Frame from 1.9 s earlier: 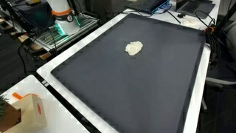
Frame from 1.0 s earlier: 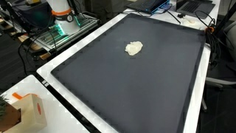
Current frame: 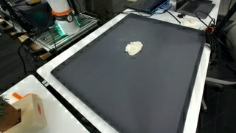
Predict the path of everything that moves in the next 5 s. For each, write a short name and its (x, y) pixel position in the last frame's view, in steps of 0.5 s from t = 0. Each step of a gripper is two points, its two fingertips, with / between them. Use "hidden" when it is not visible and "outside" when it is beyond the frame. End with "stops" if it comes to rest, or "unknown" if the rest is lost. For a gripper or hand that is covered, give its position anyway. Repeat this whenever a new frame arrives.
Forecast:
white dough scraper with markers: hidden hidden hidden hidden hidden hidden hidden hidden (129, 4) (130, 14) (133, 26)
gripper: outside outside outside outside outside outside outside outside (121, 1)/(121, 1) (127, 16)/(127, 15) (130, 27)/(131, 26)

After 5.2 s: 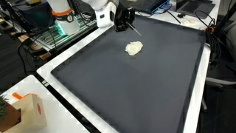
white dough scraper with markers: (135, 30) (136, 33) (135, 35) (134, 36) (131, 37) (127, 35) (126, 29) (125, 22) (125, 16) stops
gripper: (132, 29)/(133, 28) (134, 32)/(134, 32) (134, 33)/(135, 33) (134, 35)/(134, 35) (131, 36)/(131, 36) (127, 34)/(127, 34) (125, 29)/(126, 29) (123, 23)/(124, 23) (123, 18)/(123, 18) (124, 14)/(124, 14) (124, 15)/(124, 14)

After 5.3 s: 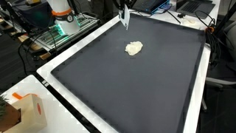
white dough scraper with markers: (125, 17) (120, 26) (118, 30) (117, 33) (117, 37) (120, 38) (122, 40) (125, 41) (128, 40) (131, 37) (132, 34)
gripper: (123, 19)/(124, 19) (118, 28)/(119, 28) (115, 31)/(116, 31) (114, 34)/(115, 35) (115, 38)/(115, 38) (118, 41)/(118, 41) (121, 42)/(121, 42) (124, 41)/(124, 42) (127, 41)/(127, 41) (130, 39)/(130, 39) (132, 35)/(133, 36)

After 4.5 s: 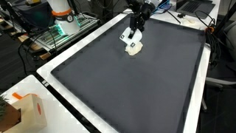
white dough scraper with markers: (131, 37) (133, 33) (138, 28) (140, 23) (141, 20) (141, 17) (141, 18) (141, 25) (141, 31) (142, 35) (142, 39)
gripper: (130, 39)/(131, 39) (133, 35)/(133, 35) (138, 30)/(138, 30) (140, 26)/(141, 26) (141, 22)/(141, 22) (141, 20)/(142, 20) (141, 20)/(141, 20) (142, 28)/(142, 28) (140, 35)/(141, 35) (141, 39)/(141, 38) (142, 41)/(143, 41)

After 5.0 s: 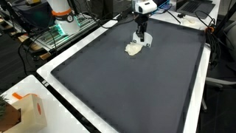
cream dough lump: (134, 48) (134, 48) (133, 48) (130, 49) (128, 49) (126, 49) (128, 49) (132, 49) (136, 51) (135, 51) (131, 51)
white dough scraper with markers: (142, 39) (142, 39) (141, 39) (136, 39) (131, 39) (129, 39) (133, 39) (140, 41) (146, 44) (143, 44) (136, 42)
gripper: (142, 41)/(143, 41) (142, 42)/(142, 41) (141, 42)/(141, 41) (136, 41)/(136, 41) (131, 41)/(131, 41) (129, 41)/(130, 40) (133, 41)/(133, 41) (140, 43)/(140, 43) (145, 46)/(146, 46) (143, 46)/(143, 46) (135, 44)/(135, 44)

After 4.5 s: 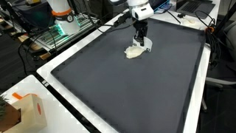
cream dough lump: (135, 51) (131, 51) (127, 51) stops
white dough scraper with markers: (143, 44) (136, 42) (128, 40) (124, 39) (131, 40) (138, 41) (138, 41) (130, 41) (124, 40) (124, 40) (125, 33)
gripper: (142, 46)/(142, 45) (134, 44)/(135, 44) (124, 42)/(124, 42) (123, 41)/(123, 41) (130, 42)/(130, 42) (139, 44)/(139, 44) (138, 45)/(138, 44) (130, 44)/(130, 43) (124, 42)/(124, 42) (124, 42)/(125, 41) (124, 39)/(125, 39)

